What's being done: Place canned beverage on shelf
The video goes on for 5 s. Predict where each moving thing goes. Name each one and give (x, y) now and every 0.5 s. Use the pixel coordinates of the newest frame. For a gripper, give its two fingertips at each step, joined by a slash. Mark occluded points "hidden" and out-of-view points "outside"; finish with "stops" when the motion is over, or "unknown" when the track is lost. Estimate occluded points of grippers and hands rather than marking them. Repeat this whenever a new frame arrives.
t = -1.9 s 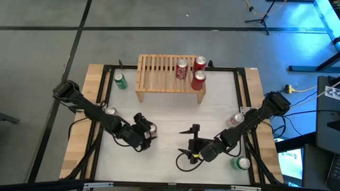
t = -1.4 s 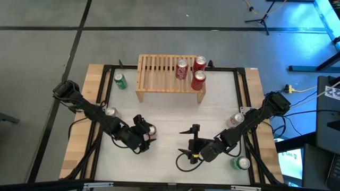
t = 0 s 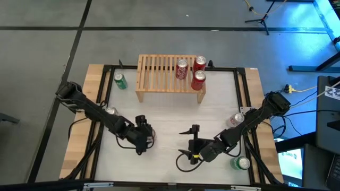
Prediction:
red cola can: (151, 135) (152, 138) (165, 117) (176, 96) (183, 81) stops
robot's left gripper: (151, 128)/(152, 141) (153, 131)/(153, 141) (163, 119)/(163, 131) (178, 84)/(179, 96) (180, 75)/(182, 85) (183, 74)/(185, 85) (183, 74)/(185, 85) (183, 74)/(185, 85) (183, 71)/(185, 84) (183, 72)/(185, 85) (184, 67)/(187, 81)
robot's right gripper: (178, 149)/(180, 134) (178, 149)/(180, 134) (190, 159)/(190, 142) (197, 155)/(195, 139) (194, 147)/(194, 132) stops

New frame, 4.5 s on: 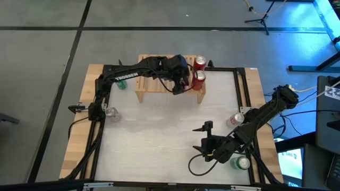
silver soda can: (113, 114) (113, 114) (113, 114) hidden hidden hidden hidden hidden (140, 123) (153, 132) hidden
robot's left gripper: (183, 72)/(185, 85) (184, 67)/(187, 81) (172, 68)/(175, 83) (144, 83)/(149, 97) (119, 105)/(127, 115) (111, 106)/(121, 115) (105, 108)/(115, 116) (111, 112)/(117, 119) (133, 117)/(136, 125) (148, 124)/(148, 134) (155, 127)/(153, 138)
robot's right gripper: (193, 146)/(193, 131) (193, 146)/(193, 131) (193, 146)/(193, 131) (193, 146)/(193, 131) (187, 140)/(189, 125) (186, 139)/(187, 124) (187, 140)/(187, 124) (187, 140)/(187, 124) (184, 142)/(185, 126) (184, 139)/(185, 124) (184, 138)/(185, 124)

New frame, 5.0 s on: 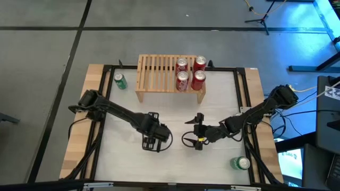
robot's left gripper: (155, 127)/(153, 138) (158, 125)/(155, 138) (150, 126)/(150, 140) (151, 149)/(150, 162) (159, 153)/(157, 166) (154, 140)/(157, 152) (144, 130)/(150, 141) (150, 140)/(154, 153) (154, 139)/(158, 151) (148, 136)/(152, 147) (147, 144)/(150, 156)
robot's right gripper: (184, 138)/(185, 124) (184, 139)/(185, 124) (183, 138)/(184, 124) (174, 135)/(176, 121) (165, 129)/(169, 116) (163, 130)/(166, 118) (162, 136)/(164, 122) (163, 127)/(167, 115) (160, 126)/(165, 114) (158, 135)/(161, 122) (161, 125)/(166, 113)

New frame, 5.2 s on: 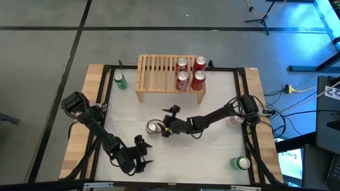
robot's left gripper: (153, 147)/(154, 160) (149, 139)/(152, 151) (142, 134)/(147, 145) (145, 139)/(149, 151) (145, 137)/(149, 148) (142, 141)/(146, 153) (141, 136)/(143, 149) (145, 123)/(148, 137) (150, 125)/(152, 140) (149, 121)/(151, 135) (149, 124)/(150, 137)
robot's right gripper: (157, 122)/(163, 110) (155, 129)/(159, 116) (155, 138)/(156, 124) (155, 123)/(160, 110) (154, 129)/(157, 116) (157, 132)/(159, 119) (170, 152)/(169, 138) (174, 156)/(172, 142) (176, 159)/(175, 145) stops

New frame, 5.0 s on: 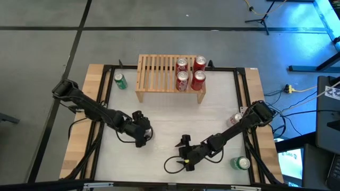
silver soda can: (147, 133) (149, 133) (154, 116) (160, 89) (166, 75) (167, 72) stops
robot's left gripper: (149, 124)/(150, 137) (151, 126)/(151, 136) (157, 109)/(157, 120) (161, 78)/(162, 89) (166, 67)/(166, 77) (168, 64)/(167, 74) (169, 64)/(168, 74) (169, 63)/(168, 74) (168, 61)/(168, 73) (166, 58)/(166, 71) (152, 91)/(152, 105)
robot's right gripper: (177, 161)/(176, 147) (177, 161)/(176, 147) (178, 164)/(177, 150) (180, 162)/(179, 148) (180, 159)/(180, 145) (179, 158)/(179, 144) (179, 158)/(179, 144) (179, 157)/(179, 144) (179, 157)/(179, 144) (180, 159)/(179, 145) (187, 158)/(187, 144)

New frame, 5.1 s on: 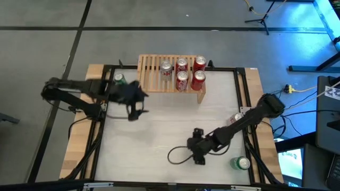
silver soda can: (235, 120) hidden hidden hidden hidden (218, 123) (199, 128) (191, 130) hidden hidden (176, 131)
robot's left gripper: (150, 96)/(150, 110) (152, 115)/(151, 128) (152, 115)/(151, 128) (152, 115)/(151, 128) (152, 115)/(151, 128) (152, 115)/(151, 128) (153, 115)/(151, 128) (153, 117)/(151, 130) (155, 119)/(153, 131) stops
robot's right gripper: (190, 155)/(190, 142) (218, 128)/(226, 116) (229, 121)/(239, 112) (233, 121)/(243, 112) (231, 124)/(239, 116) (220, 126)/(226, 118) (202, 131)/(206, 122) (184, 135)/(186, 125) (176, 134)/(176, 124) stops

